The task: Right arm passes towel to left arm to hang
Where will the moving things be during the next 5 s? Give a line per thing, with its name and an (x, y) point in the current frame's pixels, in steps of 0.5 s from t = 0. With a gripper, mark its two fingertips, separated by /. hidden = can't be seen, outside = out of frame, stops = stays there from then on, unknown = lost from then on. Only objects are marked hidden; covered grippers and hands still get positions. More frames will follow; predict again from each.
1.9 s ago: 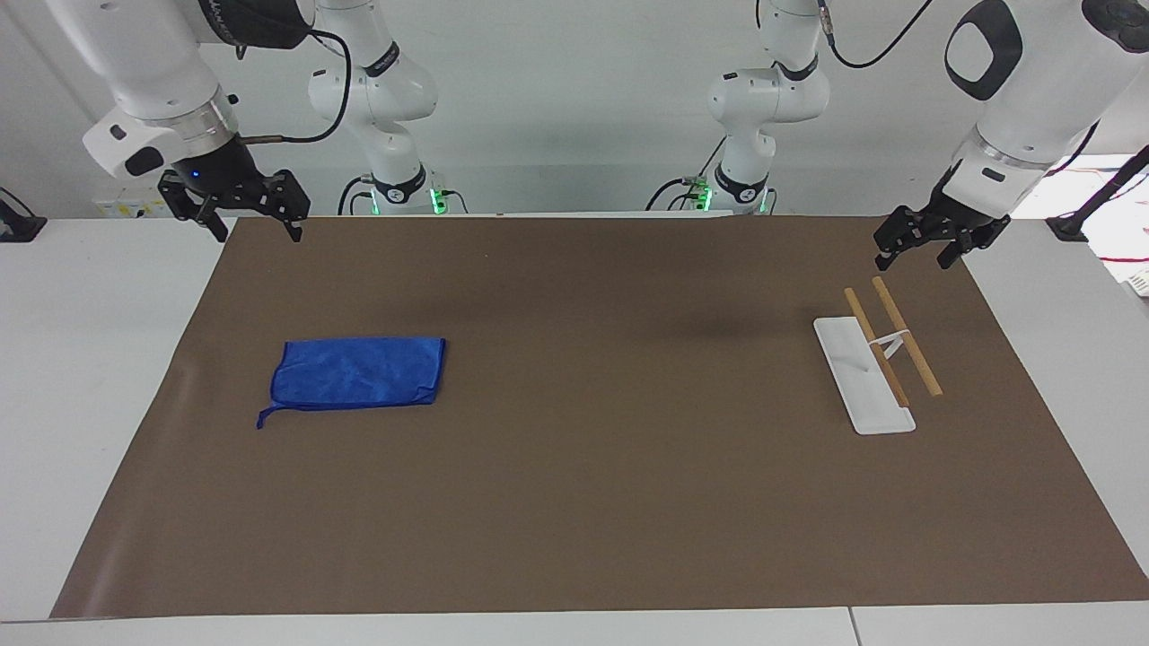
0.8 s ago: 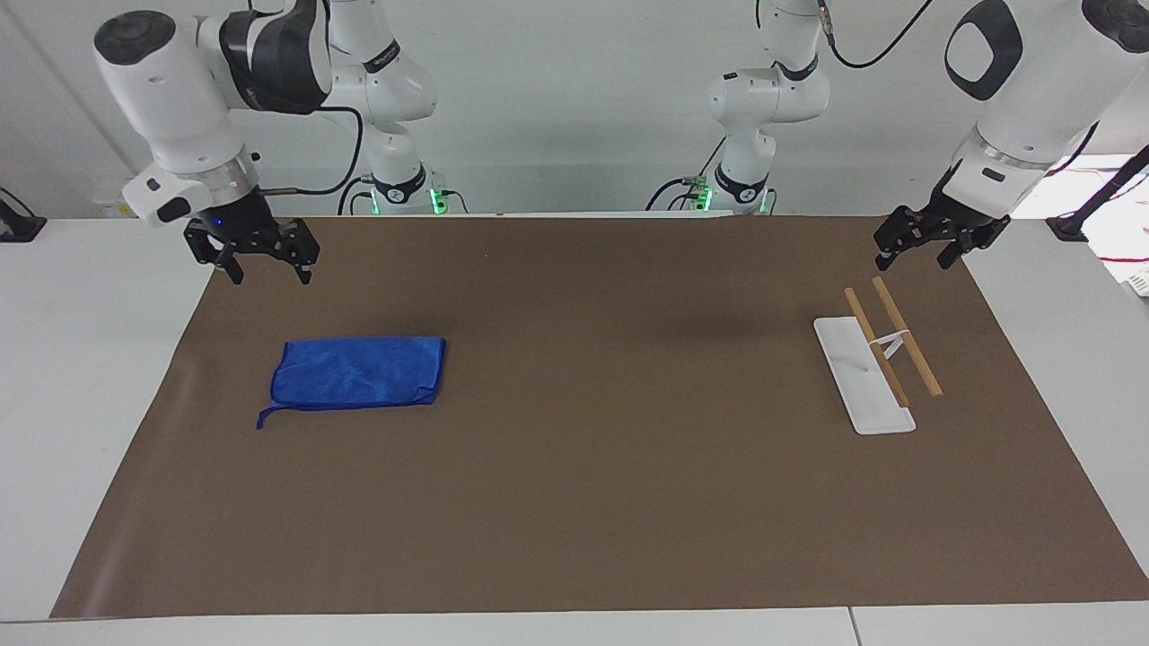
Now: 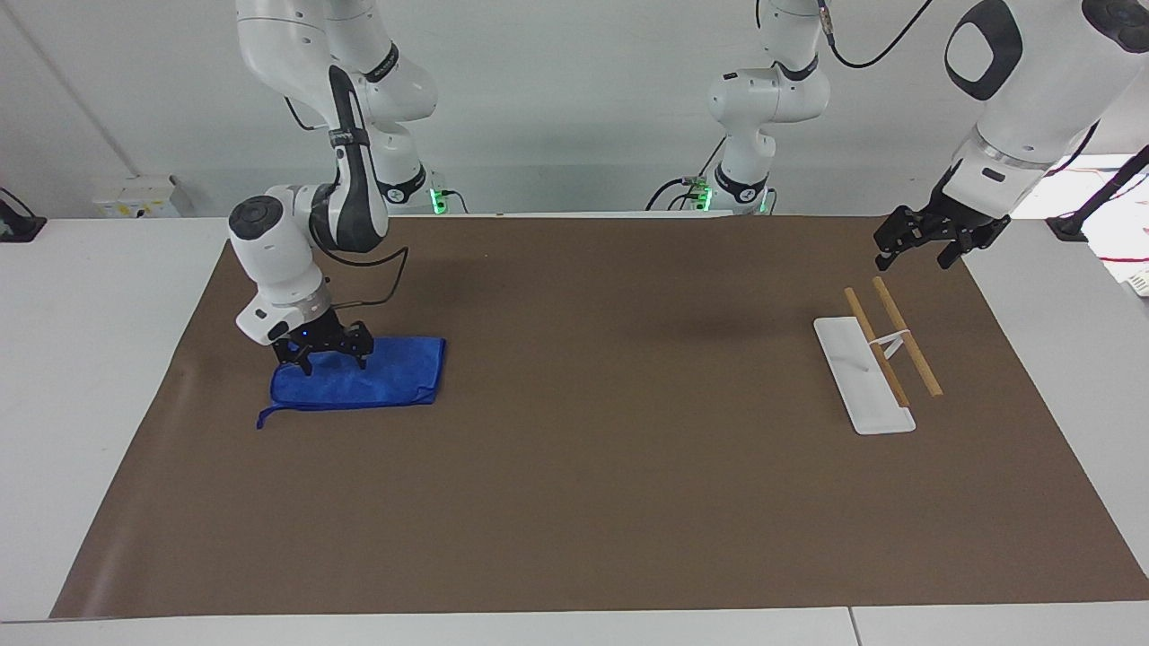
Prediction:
blue towel: (357, 373) (357, 373) (357, 375) (387, 376) (449, 359) (542, 338) (651, 328) (701, 304) (722, 291) stops
left gripper: (307, 373)/(363, 368) (308, 377)/(359, 371) (326, 375)/(343, 373) (353, 366)/(362, 365) (428, 338)/(437, 335) (529, 319)/(536, 315) (634, 313)/(641, 307) (677, 292)/(682, 287) (707, 277)/(713, 272) stops
right gripper: (883, 269)/(944, 267) (883, 269)/(944, 267) (883, 269)/(944, 267) (883, 269)/(944, 267) (883, 269)/(944, 267) (883, 269)/(944, 267) (868, 272)/(922, 269) (793, 293)/(806, 279) (765, 301)/(762, 270) (765, 317)/(758, 269) (777, 321)/(764, 274)

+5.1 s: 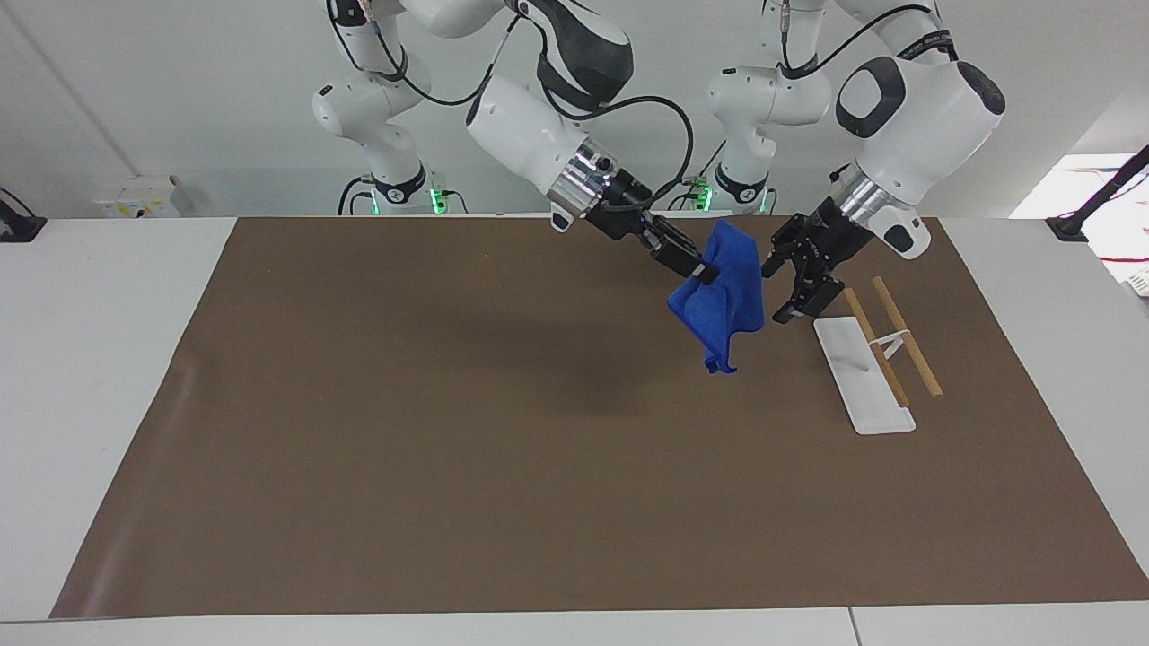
blue towel: (722, 293) (722, 293) (721, 292) (716, 290) (715, 290) (718, 302) (727, 341) (798, 331) (886, 348) (903, 350) (907, 355)
left gripper: (706, 280)/(713, 275) (706, 280)/(713, 275) (706, 280)/(713, 275) (706, 280)/(713, 275) (706, 280)/(713, 275) (696, 288)/(705, 283) (659, 319)/(674, 314) (520, 377)/(557, 373) (409, 376)/(462, 373) (308, 344)/(370, 349) (240, 279)/(309, 286)
right gripper: (779, 321)/(765, 275) (777, 322)/(761, 273) (756, 336)/(742, 288) (732, 334)/(727, 303) (732, 324)/(730, 315) (749, 322)/(747, 315) (791, 325)/(789, 318) (847, 323)/(845, 316) (940, 325)/(936, 319) (973, 326)/(968, 321) (988, 338)/(982, 333)

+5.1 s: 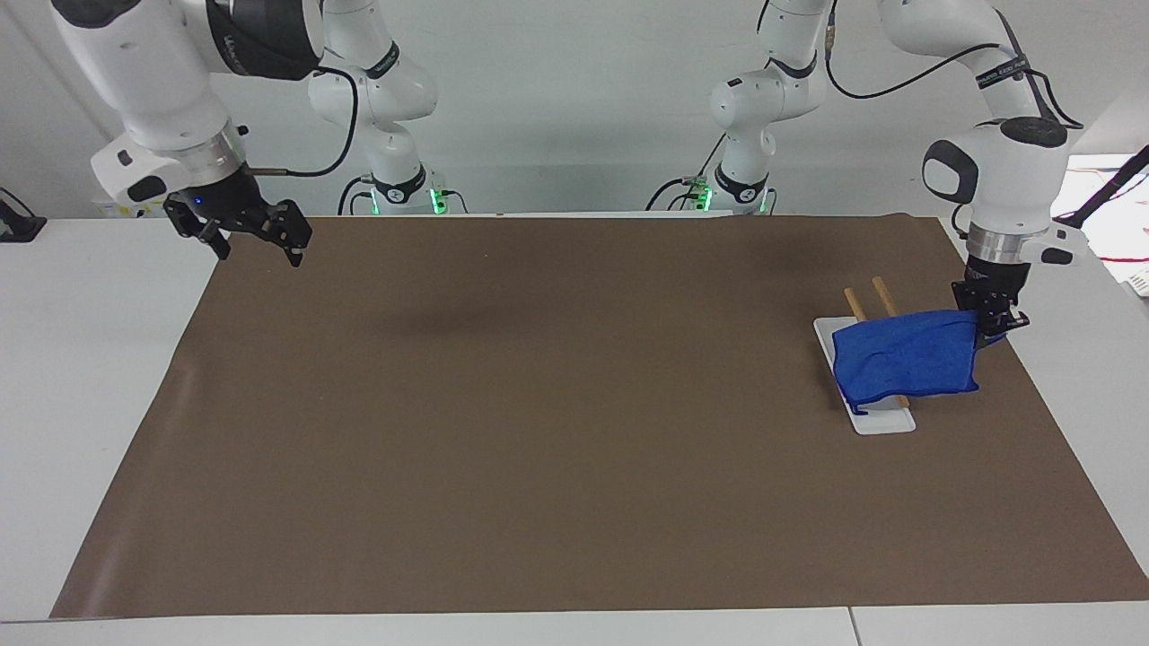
blue towel: (907, 357) (896, 366) (889, 371) stops
left gripper: (224, 257)/(296, 264) (217, 242)/(292, 247) (223, 241)/(296, 247) (224, 236)/(295, 244) (223, 234)/(294, 243) (230, 230)/(299, 238) (232, 228)/(300, 235) (230, 229)/(300, 236) stops
right gripper: (989, 343)/(984, 337) (1004, 349)/(983, 334) (1005, 359)/(976, 328) (966, 363)/(959, 325) (911, 338)/(949, 311) (906, 288)/(964, 278) (898, 264)/(961, 263) stops

